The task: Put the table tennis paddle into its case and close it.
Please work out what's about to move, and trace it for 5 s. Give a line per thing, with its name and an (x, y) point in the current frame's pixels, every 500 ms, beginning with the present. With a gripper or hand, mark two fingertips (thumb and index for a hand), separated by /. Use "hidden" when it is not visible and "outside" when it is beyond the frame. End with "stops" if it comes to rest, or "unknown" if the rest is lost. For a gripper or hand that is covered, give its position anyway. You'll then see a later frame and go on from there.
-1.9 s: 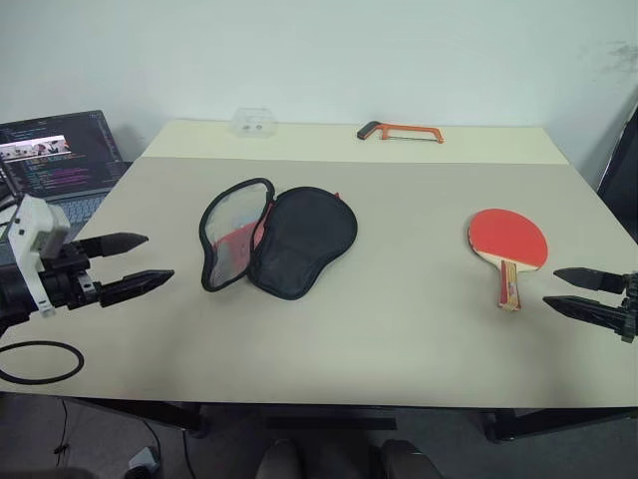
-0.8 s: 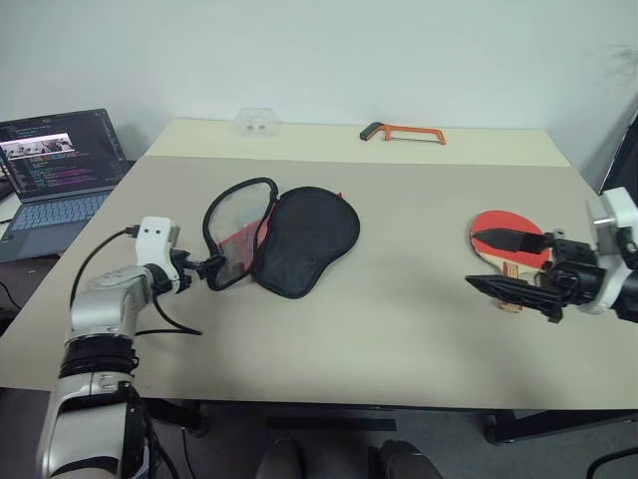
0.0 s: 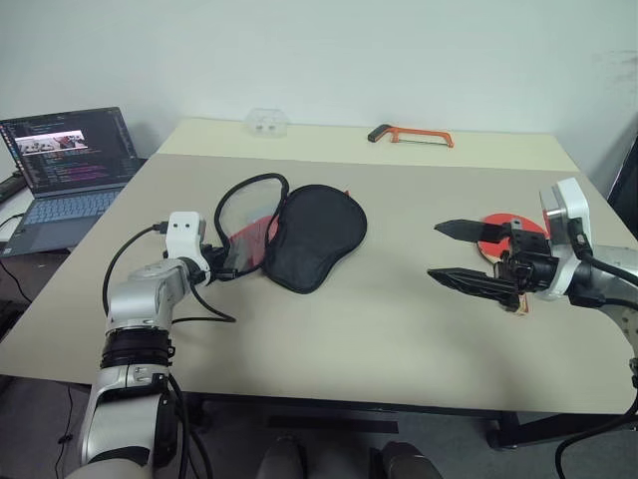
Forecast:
red and black paddle case: (291, 233) (318, 215) (363, 220) (368, 220) (373, 222) (378, 216) (380, 213) (368, 216) (368, 217) stops
blue and white plush keychain: (259, 217) (257, 212) (282, 207) (292, 202) (300, 199) (306, 197) stops
left gripper: (227, 249)/(238, 272) (246, 208)/(263, 237) (307, 220)/(324, 253) (317, 224)/(333, 259) (326, 229)/(339, 264) (331, 217)/(335, 254) (330, 212)/(330, 250) (300, 189)/(314, 219) (261, 210)/(281, 240) (255, 216)/(275, 246) (255, 213)/(275, 243)
right gripper: (434, 228)/(427, 271) (430, 223)/(423, 266) (432, 226)/(424, 268) (432, 223)/(424, 267) (432, 222)/(424, 266) (429, 222)/(421, 266) (427, 223)/(418, 266) (432, 219)/(411, 246) (434, 231)/(411, 256) (431, 254)/(417, 266) (447, 245)/(430, 259)

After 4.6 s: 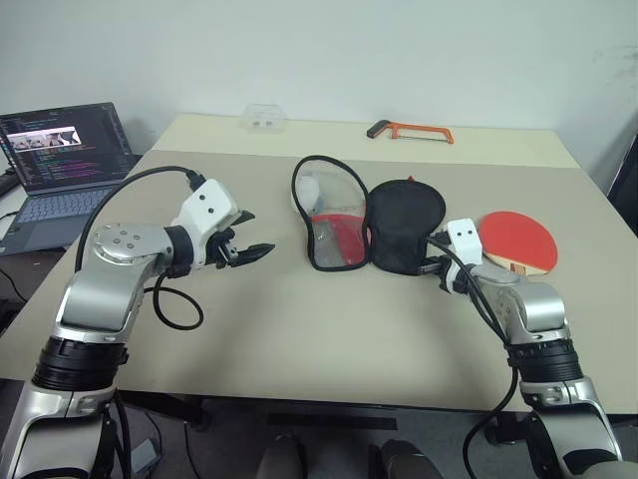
red and black paddle case: (368, 218) (371, 222) (375, 226) (376, 228) (372, 228) (368, 228) stops
red table tennis paddle: (516, 254) (518, 254) (519, 254) (519, 254) (515, 252) (508, 250) (497, 237) (487, 193) (390, 196) (400, 208) (402, 211)
left gripper: (255, 216)/(275, 245) (255, 213)/(275, 243) (254, 210)/(274, 240) (261, 209)/(279, 240) (273, 210)/(290, 240) (280, 213)/(296, 243) (278, 216)/(294, 245) (273, 215)/(290, 243) (270, 218)/(288, 246) (264, 219)/(284, 247) (263, 219)/(282, 248)
right gripper: (431, 258)/(419, 267) (451, 242)/(433, 257) (472, 225)/(447, 246) (508, 214)/(481, 238) (517, 247)/(489, 261) (515, 267)/(491, 272) (502, 256)/(487, 259) (488, 216)/(473, 220) (405, 217)/(390, 222) (417, 226)/(402, 230) (420, 203)/(404, 218)

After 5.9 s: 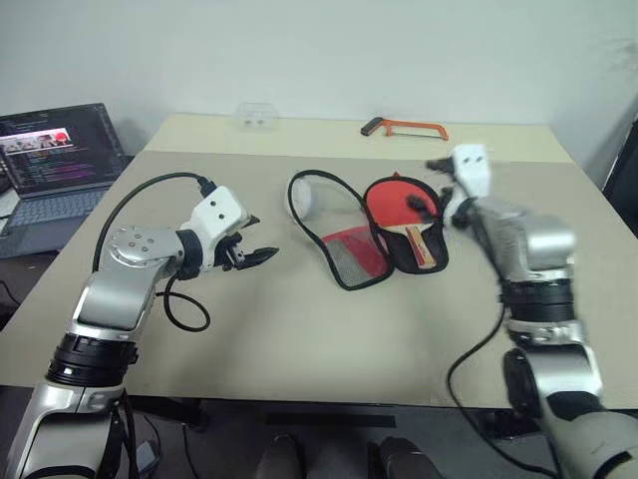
red and black paddle case: (369, 228) (373, 229) (374, 229) (400, 223) (405, 222) (408, 223) (405, 223) (403, 223) (396, 222) (391, 221) (387, 220)
red table tennis paddle: (407, 217) (411, 218) (412, 219) (407, 218) (406, 217) (409, 218) (406, 218) (404, 218) (397, 217) (392, 216) (387, 215)
blue and white plush keychain: (300, 198) (305, 198) (306, 198) (299, 200) (297, 201) (299, 202) (297, 202) (294, 202) (288, 203) (284, 204) (282, 205)
left gripper: (260, 221)/(279, 249) (288, 231)/(301, 248) (325, 241)/(330, 245) (412, 223)/(416, 230) (347, 220)/(352, 230) (287, 220)/(308, 258) (276, 220)/(299, 257) (273, 220)/(295, 256) (274, 222)/(296, 260) stops
right gripper: (427, 164)/(408, 199) (453, 190)/(428, 223) (446, 224)/(428, 263) (459, 221)/(436, 258) (455, 231)/(446, 241) (450, 226)/(444, 230) (428, 230)/(423, 236) (449, 225)/(446, 230) (440, 232)/(437, 238) (422, 238)/(418, 244) (413, 246)/(409, 252)

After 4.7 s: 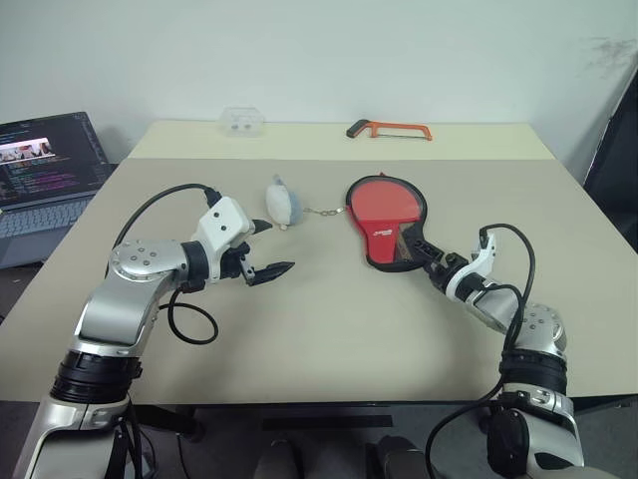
red and black paddle case: (389, 221) (387, 222) (386, 242) (381, 278) (376, 308) (375, 325) (382, 326) (389, 327) (384, 324) stops
red table tennis paddle: (390, 216) (386, 218) (384, 238) (379, 269) (374, 297) (373, 314) (381, 315) (389, 316) (384, 314) stops
blue and white plush keychain: (283, 205) (282, 205) (283, 206) (290, 211) (308, 223) (320, 230) (328, 229) (338, 227) (334, 228) (338, 231) (341, 225)
left gripper: (272, 226)/(295, 263) (273, 226)/(295, 264) (275, 228)/(296, 266) (277, 230)/(298, 268) (278, 231)/(297, 270) (280, 226)/(299, 264) (288, 200)/(311, 234) (309, 188)/(332, 216) (317, 203)/(340, 227) (327, 217)/(346, 236) (335, 215)/(346, 228)
right gripper: (415, 239)/(411, 246) (411, 251)/(408, 257) (407, 279)/(404, 285) (403, 326)/(400, 332) (400, 364)/(397, 372) (398, 368)/(392, 380) (401, 288)/(381, 309) (394, 258)/(360, 282) (382, 275)/(351, 298) (375, 275)/(345, 297) (372, 276)/(343, 297)

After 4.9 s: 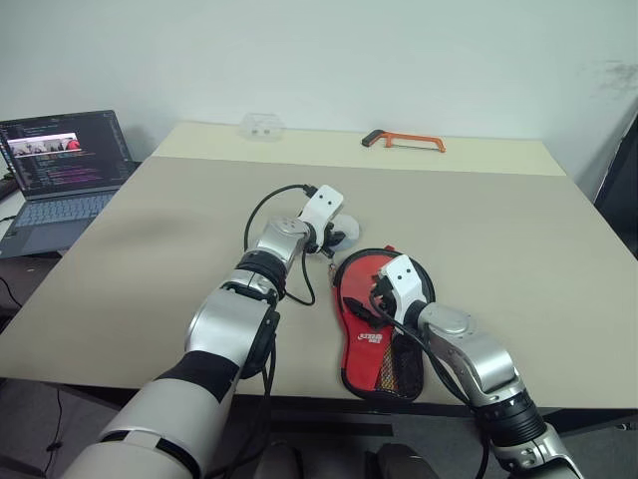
blue and white plush keychain: (340, 233) (345, 203) (377, 217) (391, 230) (390, 230) (396, 230) (391, 229) (391, 229) (391, 228) (393, 223) (423, 219)
white VR controller: hidden (42, 119) (49, 183) (20, 225) hidden hidden hidden hidden hidden hidden hidden
left gripper: (333, 222)/(345, 236) (339, 196)/(350, 208) (372, 210)/(379, 225) (387, 218)/(392, 240) (384, 219)/(385, 258) (365, 243)/(374, 284) (376, 272)/(397, 305) (367, 268)/(389, 296) stops
right gripper: (373, 276)/(343, 297) (371, 276)/(342, 297) (366, 284)/(338, 305) (362, 285)/(335, 308) (384, 276)/(359, 303) (446, 255)/(432, 291) (432, 210)/(407, 236) (400, 209)/(377, 233) (387, 217)/(370, 238) (384, 216)/(375, 230) (413, 212)/(406, 226)
human hand: outside (55, 122)/(42, 88) (63, 192)/(93, 162) (24, 226)/(75, 206) outside outside outside outside outside outside outside

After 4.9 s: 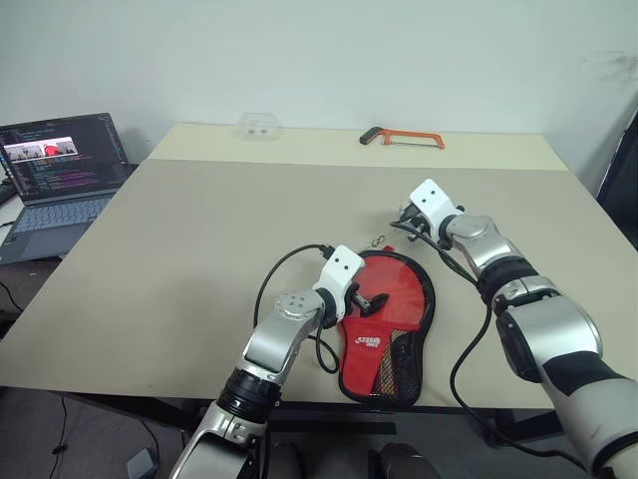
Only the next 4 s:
blue and white plush keychain: (417, 217) (464, 236) (495, 279) (494, 341) (476, 419) (466, 454) (472, 401) (470, 376) (459, 359)
left gripper: (366, 267)/(389, 295) (372, 269)/(394, 298) (377, 271)/(398, 300) (383, 273)/(404, 304) (386, 274)/(407, 306) (385, 274)/(405, 306) (386, 274)/(406, 306) (372, 266)/(393, 301) (284, 263)/(298, 301)
right gripper: (407, 210)/(400, 224) (457, 229)/(450, 241) (494, 271)/(490, 284) (500, 328)/(497, 350) (483, 403)/(490, 431) (474, 441)/(487, 470) (475, 382)/(480, 411) (473, 336)/(482, 382) (558, 286)/(545, 314)

